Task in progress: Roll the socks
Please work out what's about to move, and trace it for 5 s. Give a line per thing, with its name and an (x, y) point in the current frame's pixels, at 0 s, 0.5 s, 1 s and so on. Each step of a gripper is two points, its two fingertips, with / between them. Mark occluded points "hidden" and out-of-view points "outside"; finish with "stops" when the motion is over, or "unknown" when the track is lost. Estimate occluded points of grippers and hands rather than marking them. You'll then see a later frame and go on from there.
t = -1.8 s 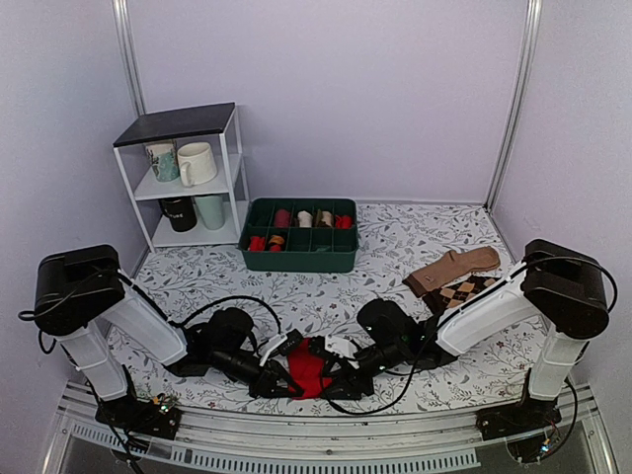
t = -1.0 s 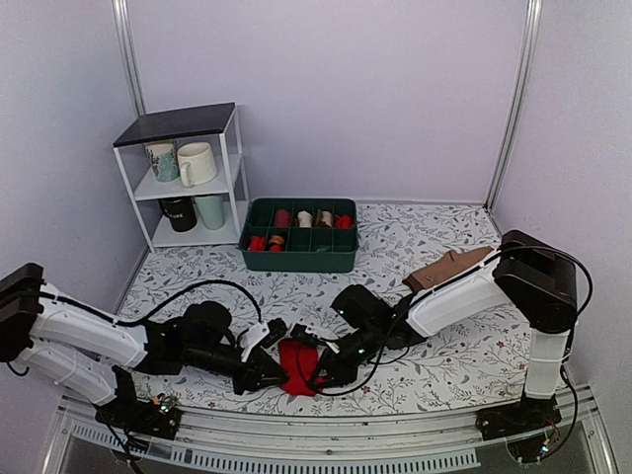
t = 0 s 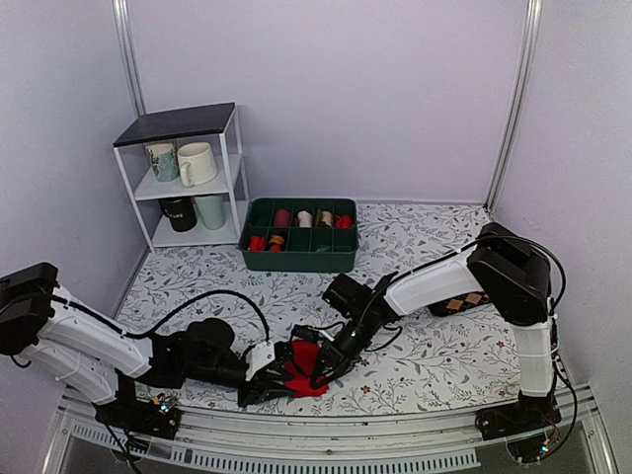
robot's left gripper: (293, 379)/(295, 393) (298, 379)/(300, 395) (298, 374)/(304, 412) (278, 360)/(290, 398) (292, 371)/(299, 408) (297, 383)/(300, 399) (299, 390)/(300, 392) (293, 387)/(294, 388) stops
robot's right gripper: (315, 387)/(318, 387) (316, 387)/(318, 387) (317, 388)/(319, 387) (317, 388)/(319, 387) (317, 388)/(319, 387) (317, 389)/(320, 388) (317, 388)/(320, 388) (319, 362)/(321, 349) (312, 398)/(310, 377) (312, 391)/(312, 369) (310, 394)/(310, 371)

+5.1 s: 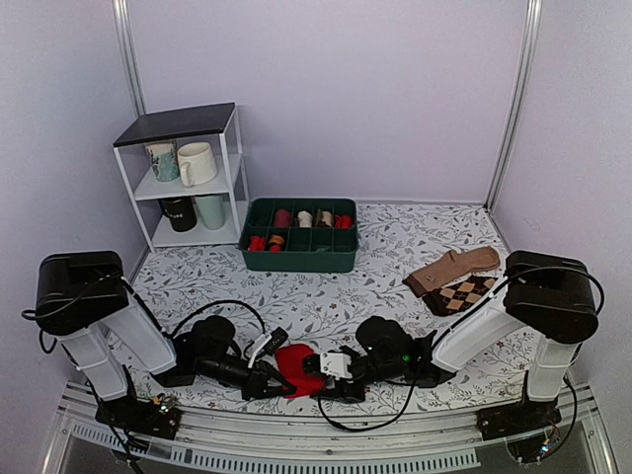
robot's left gripper: (293, 389)/(294, 390) (293, 388)/(294, 391) (277, 368)/(280, 378) (284, 377)/(288, 402) (295, 370)/(300, 405) (297, 384)/(300, 400) (298, 388)/(298, 391) (295, 384)/(296, 386) stops
robot's right gripper: (311, 395)/(310, 372) (308, 388)/(308, 380) (310, 387)/(311, 382) (311, 389)/(314, 386) (313, 392)/(316, 389) (315, 393)/(317, 390) (313, 390)/(318, 386) (323, 372)/(324, 352) (313, 397)/(310, 375) (306, 391)/(306, 367) (304, 383)/(304, 376)

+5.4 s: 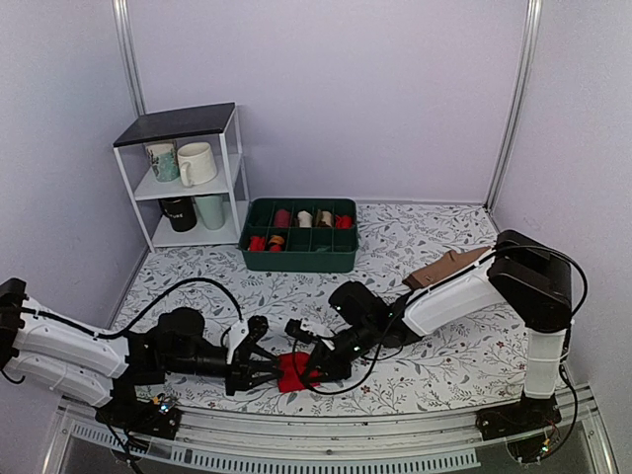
red sock: (298, 371) (303, 372) (308, 373) (310, 374) (313, 375) (319, 377) (314, 376) (314, 376) (314, 376) (306, 375) (300, 373)
robot's left gripper: (280, 363)/(283, 374) (282, 371)/(286, 388) (295, 370)/(300, 397) (301, 373)/(305, 397) (304, 380)/(307, 390) (310, 385)/(311, 388) (303, 382)/(304, 385) (302, 383)/(303, 385) (302, 383)/(303, 385) (295, 376)/(297, 382) (279, 366)/(283, 381)
robot's right gripper: (304, 378)/(305, 373) (311, 378)/(314, 376) (315, 381)/(317, 379) (316, 382)/(318, 380) (318, 383)/(321, 381) (318, 382)/(324, 379) (331, 363)/(333, 343) (321, 397)/(319, 372) (318, 394)/(317, 370) (309, 383)/(310, 374) (307, 377)/(308, 371)

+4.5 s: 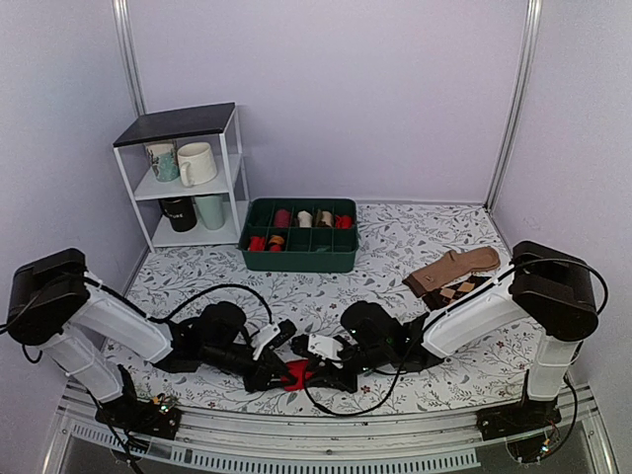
red sock: (305, 375) (300, 373) (300, 372) (301, 372) (302, 372) (302, 372) (302, 372) (303, 372) (309, 373) (314, 373) (320, 372)
robot's left gripper: (293, 375)/(296, 381) (279, 366)/(283, 382) (279, 360)/(287, 384) (284, 365)/(290, 388) (288, 370)/(294, 389) (287, 363)/(293, 384) (291, 371)/(294, 382) (292, 372)/(295, 383) (300, 377)/(300, 379) (302, 376)/(303, 377) (308, 375)/(308, 376)
robot's right gripper: (308, 383)/(309, 374) (307, 377)/(308, 371) (307, 377)/(309, 371) (307, 376)/(310, 371) (308, 378)/(311, 373) (308, 378)/(311, 374) (309, 379)/(311, 374) (309, 379)/(311, 374) (311, 379)/(315, 373) (317, 368)/(326, 352) (328, 357)/(330, 329)

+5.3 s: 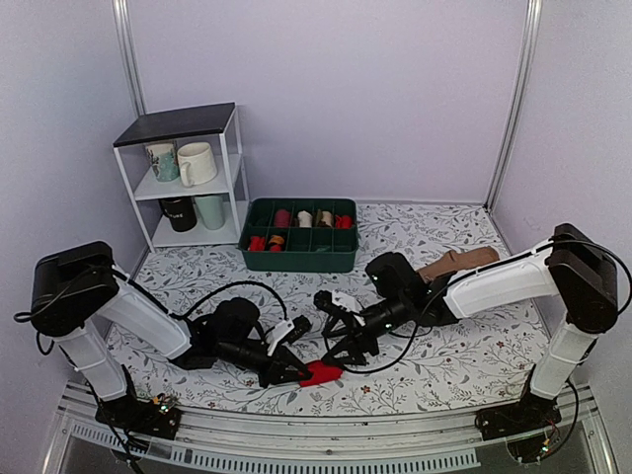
red sock: (320, 372) (320, 372) (320, 372) (320, 373) (320, 373) (320, 373) (320, 373) (320, 375) (330, 356) (335, 274) (333, 212)
robot's left gripper: (307, 375)/(308, 376) (307, 375)/(308, 376) (307, 375)/(307, 376) (307, 375)/(307, 376) (307, 375)/(307, 376) (307, 376)/(307, 376) (307, 376)/(308, 377) (308, 377)/(308, 378) (298, 364)/(304, 374) (255, 295)/(280, 318) (232, 263)/(262, 280)
robot's right gripper: (322, 362)/(322, 336) (322, 375)/(322, 354) (321, 377)/(322, 359) (320, 379)/(327, 358) (313, 361)/(326, 341) (316, 371)/(329, 355) (317, 376)/(328, 360) (317, 379)/(322, 373) (324, 367)/(326, 366) (332, 264)/(334, 263) (340, 210)/(343, 210)

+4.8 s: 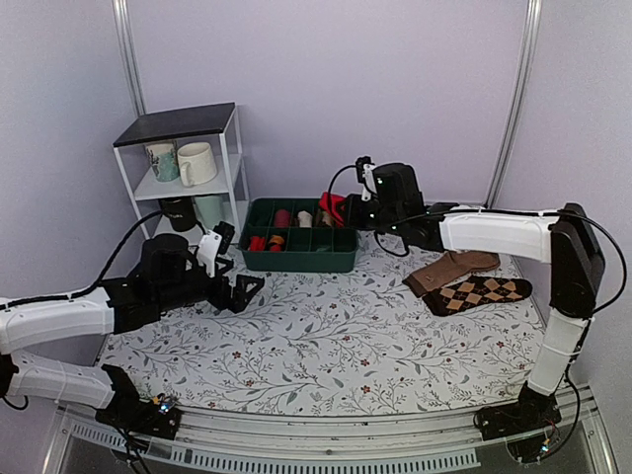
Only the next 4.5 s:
red sock: (333, 206) (334, 224) (336, 240) (342, 240) (356, 237) (362, 236) (341, 232) (322, 224) (320, 231) (321, 241)
green divided organizer bin: (299, 234) (299, 234) (298, 234) (300, 235) (313, 237) (321, 239) stops
robot's right gripper: (338, 206)/(341, 207) (345, 225)/(348, 225) (342, 235)/(346, 236) (348, 239)/(351, 240) (375, 237)/(378, 237) (372, 237)/(375, 238) (358, 231)/(361, 232) (325, 223)/(328, 224) (325, 239)/(328, 240) (326, 240)/(329, 241)

